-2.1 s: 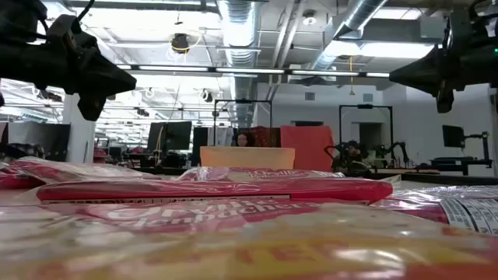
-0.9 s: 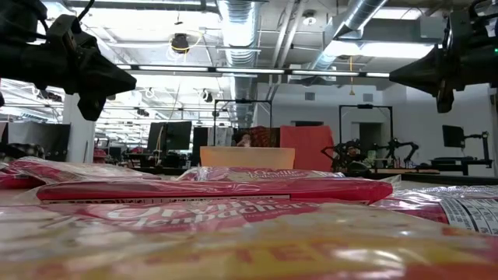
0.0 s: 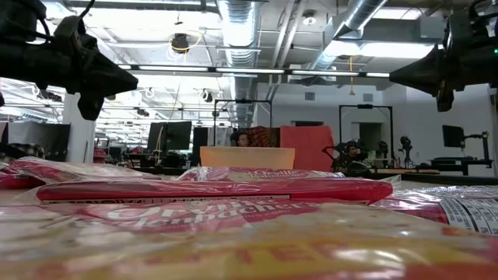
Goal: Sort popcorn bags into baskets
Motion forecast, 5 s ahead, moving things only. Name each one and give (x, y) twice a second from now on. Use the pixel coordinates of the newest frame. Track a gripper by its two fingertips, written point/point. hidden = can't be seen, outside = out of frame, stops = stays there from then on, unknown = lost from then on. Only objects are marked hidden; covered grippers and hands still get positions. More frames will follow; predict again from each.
red popcorn bag: (276, 175) (276, 175) (276, 175) (276, 175) (276, 175) (276, 175) (276, 175) (276, 175) (275, 175) (271, 174) (263, 144)
robot's left gripper: (135, 84)/(135, 82) (137, 84)/(137, 81) (135, 41)/(131, 20) (151, 66)/(169, 37) (99, 120)/(129, 117) (133, 91)/(162, 69) (135, 85)/(160, 61) (128, 75)/(142, 44) (127, 76)/(137, 49) (132, 79)/(144, 56) (135, 78)/(147, 57)
robot's right gripper: (388, 77)/(389, 80) (388, 77)/(389, 79) (394, 37)/(394, 42) (400, 10)/(401, 26) (397, 34)/(400, 52) (381, 4)/(381, 22) outside (319, 78)/(327, 88) (311, 154)/(309, 159) (328, 190)/(321, 194) (320, 146)/(319, 146)

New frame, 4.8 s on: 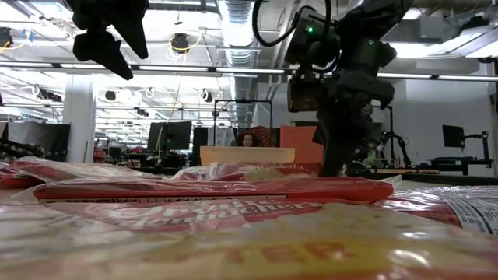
red popcorn bag: (269, 172) (251, 87) (255, 87) hidden hidden hidden hidden hidden hidden hidden hidden
red popcorn bag: (451, 208) (451, 208) (451, 208) (451, 208) (451, 208) (451, 208) (451, 208) (451, 208) (444, 199) (433, 184) (404, 155)
robot's left gripper: (135, 78)/(147, 57) (136, 78)/(149, 58) (137, 78)/(153, 59) (138, 78)/(156, 59) (139, 77)/(157, 59) (137, 78)/(155, 61) (136, 78)/(151, 59) (136, 78)/(149, 59) (138, 77)/(152, 60) stops
robot's right gripper: (324, 175)/(323, 175) (298, 85)/(298, 85) (286, 88)/(286, 88) (278, 120)/(278, 120) (276, 146)/(276, 146) (274, 118)/(275, 114) (321, 25)/(320, 48) (481, 66)/(467, 101) outside outside (431, 132)/(431, 132)

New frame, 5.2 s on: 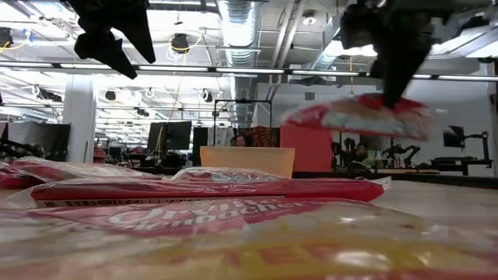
red popcorn bag: (358, 117) (270, 93) (247, 117) (251, 139) hidden hidden hidden hidden hidden hidden hidden
red popcorn bag: (227, 177) (227, 177) (227, 177) (227, 177) (227, 177) (227, 177) (227, 177) (225, 177) (226, 176) (242, 142) (253, 114)
robot's left gripper: (140, 76)/(155, 61) (139, 76)/(156, 61) (139, 77)/(156, 61) (139, 76)/(156, 61) (139, 76)/(157, 62) (136, 79)/(151, 61) (137, 78)/(149, 61) (134, 80)/(145, 64) stops
robot's right gripper: (382, 107)/(382, 107) (288, 85)/(288, 85) (261, 117)/(261, 117) (268, 135)/(268, 135) (268, 136)/(263, 135) (264, 81)/(258, 94) (267, 122)/(253, 128) (267, 179)/(256, 172) (269, 198)/(264, 190) (271, 145)/(271, 145) (279, 75)/(279, 75)

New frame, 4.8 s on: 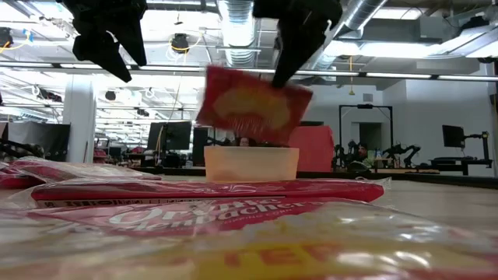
red popcorn bag: (254, 105) (253, 125) (252, 145) hidden hidden hidden hidden hidden hidden hidden hidden
red popcorn bag: (66, 174) (66, 174) (66, 174) (66, 174) (66, 174) (66, 174) (68, 175) (75, 174) (112, 147) (179, 65) (206, 20)
robot's left gripper: (134, 80)/(146, 64) (135, 79)/(149, 64) (135, 81)/(150, 68) (136, 81)/(152, 69) (130, 84)/(144, 70) (67, 136)/(91, 128) (53, 183)/(86, 169) (67, 180)/(78, 175) (133, 134)/(133, 134) (176, 69)/(176, 69) (189, 14)/(189, 14)
robot's right gripper: (277, 87)/(277, 87) (271, 91)/(271, 91) (266, 135)/(266, 135) (259, 144)/(260, 142) (251, 112)/(253, 113) (265, 61)/(263, 73) (268, 30)/(267, 50) (269, 22)/(271, 40) outside/(274, 17) outside outside

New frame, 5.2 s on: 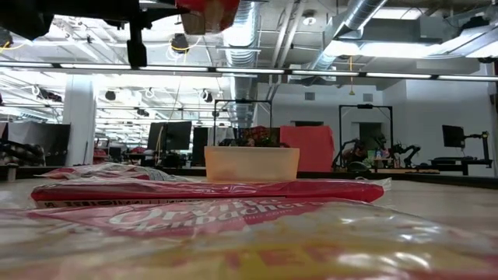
red popcorn bag: (206, 12) (206, 6) (208, 3) (227, 28) (258, 73) (260, 121) (259, 136) hidden hidden hidden hidden
robot's left gripper: (188, 6)/(188, 6) (188, 3)/(188, 3) (188, 3)/(188, 3) (190, 15)/(190, 13) (189, 53)/(191, 38) (188, 59)/(191, 44) (186, 64)/(189, 50) (186, 64)/(189, 51) (150, 130)/(157, 120) (164, 74)/(168, 62) (120, 56)/(125, 48)
robot's right gripper: outside outside/(249, 11) outside/(226, 19) (225, 7)/(225, 9) (272, 63)/(272, 63) (261, 116)/(260, 116) (265, 129)/(263, 129) (263, 130)/(256, 129) (273, 104)/(268, 107) (301, 54)/(297, 67) outside

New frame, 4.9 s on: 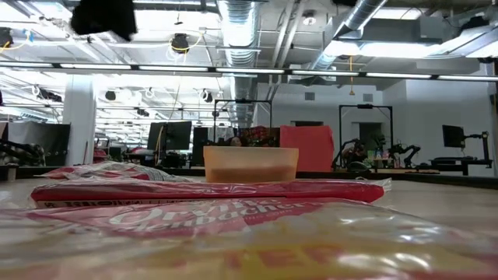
red popcorn bag: (114, 173) (114, 173) (114, 173) (114, 173) (137, 168) (220, 33) (228, 1) (229, 0) (250, 19) (276, 69) (282, 106)
robot's left gripper: (133, 41)/(136, 34) (86, 132)/(107, 124) (90, 175)/(117, 158) (101, 188)/(119, 174) (142, 164)/(143, 163) (214, 40)/(214, 39) outside outside (224, 14)/(226, 4) (210, 64)/(221, 44) (206, 70)/(217, 50)
robot's right gripper: outside/(335, 3) outside outside outside outside outside outside outside (255, 6)/(256, 9) (288, 70)/(288, 71) (270, 108)/(270, 108)

